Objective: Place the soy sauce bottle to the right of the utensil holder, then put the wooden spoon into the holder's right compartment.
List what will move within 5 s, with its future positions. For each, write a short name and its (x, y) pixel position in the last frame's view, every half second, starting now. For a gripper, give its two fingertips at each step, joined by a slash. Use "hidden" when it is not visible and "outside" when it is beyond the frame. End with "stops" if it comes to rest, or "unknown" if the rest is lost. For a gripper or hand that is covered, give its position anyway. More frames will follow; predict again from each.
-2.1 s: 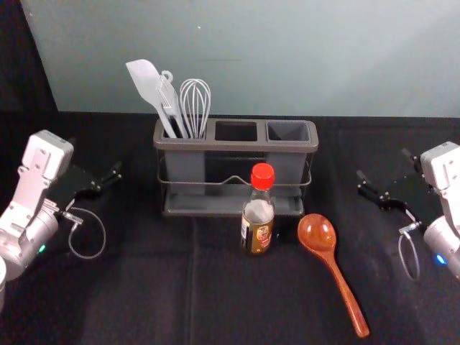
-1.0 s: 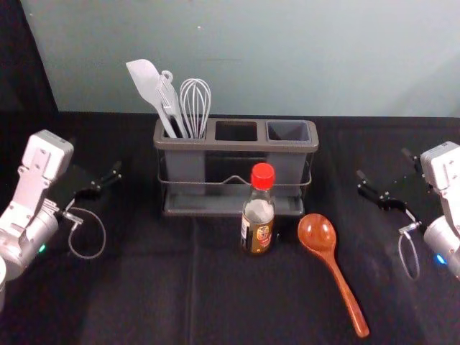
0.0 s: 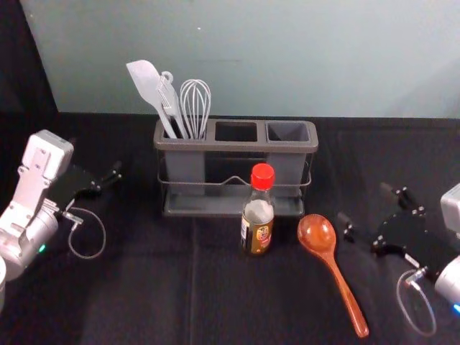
soy sauce bottle with red cap: (259, 211) (259, 211) (259, 211) (259, 211) (259, 211) (268, 209) (305, 206) (342, 204) (367, 193) (355, 172) (343, 163)
robot's right gripper: (343, 217)/(382, 188) (292, 224)/(328, 189) (255, 199)/(290, 168) (241, 189)/(275, 159) (243, 183)/(269, 160) (247, 180)/(261, 168) (264, 177)/(278, 164) (328, 173)/(343, 162) (368, 160)/(384, 151) (353, 138)/(368, 131) (341, 129)/(356, 122)

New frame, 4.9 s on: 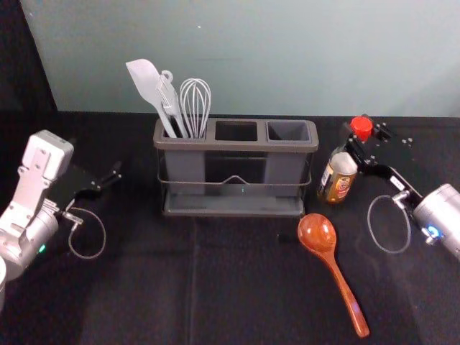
soy sauce bottle with red cap: (344, 163) (336, 162) (333, 161) (330, 162) stops
robot's right gripper: (345, 129)/(360, 122) (333, 129)/(347, 121) (329, 126)/(344, 119) (321, 124)/(349, 111) (333, 116)/(373, 99) (343, 155)/(384, 136) (314, 221)/(349, 199) (309, 225)/(344, 203) (307, 228)/(342, 205) (309, 244)/(344, 218) (306, 251)/(339, 224)

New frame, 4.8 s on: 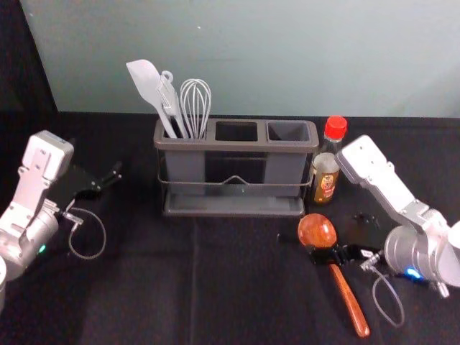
wooden spoon: (332, 267) (332, 267) (332, 267) (332, 267) (333, 267) (337, 261) (345, 244) (351, 211) (359, 195) (358, 194) (350, 170)
robot's right gripper: (311, 252)/(344, 223) (299, 247)/(332, 222) (296, 242)/(330, 218) (294, 241)/(328, 218) (295, 242)/(327, 221) (299, 235)/(328, 215) (305, 228)/(333, 202) (313, 185)/(349, 155) (324, 166)/(365, 136) (323, 166)/(364, 136) (319, 148)/(360, 119)

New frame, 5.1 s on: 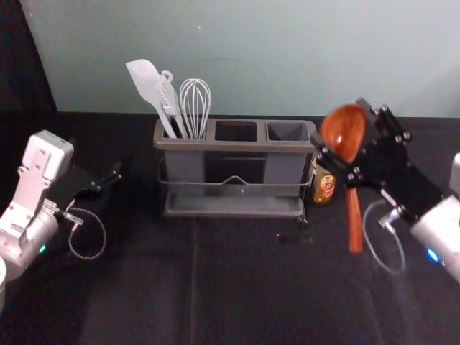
wooden spoon: (348, 165) (321, 92) (300, 58) (287, 66) (274, 75) (277, 99) (281, 123) (279, 131) stops
robot's right gripper: (314, 136)/(355, 106) (284, 67)/(324, 32) (261, 33)/outside (245, 27)/outside (234, 47)/(264, 11) (236, 83)/(266, 50) (252, 103)/(283, 71) (260, 77)/(302, 39) (270, 65)/(316, 24) (340, 42)/(397, 8) (396, 53)/(457, 28)

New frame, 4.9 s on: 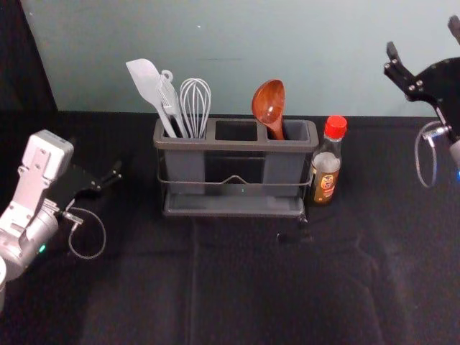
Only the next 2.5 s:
robot's right gripper: (391, 49)/(452, 23) (397, 85)/(454, 63) (389, 129)/(438, 111) (382, 163)/(426, 146) (380, 143)/(425, 125) (379, 143)/(425, 125)

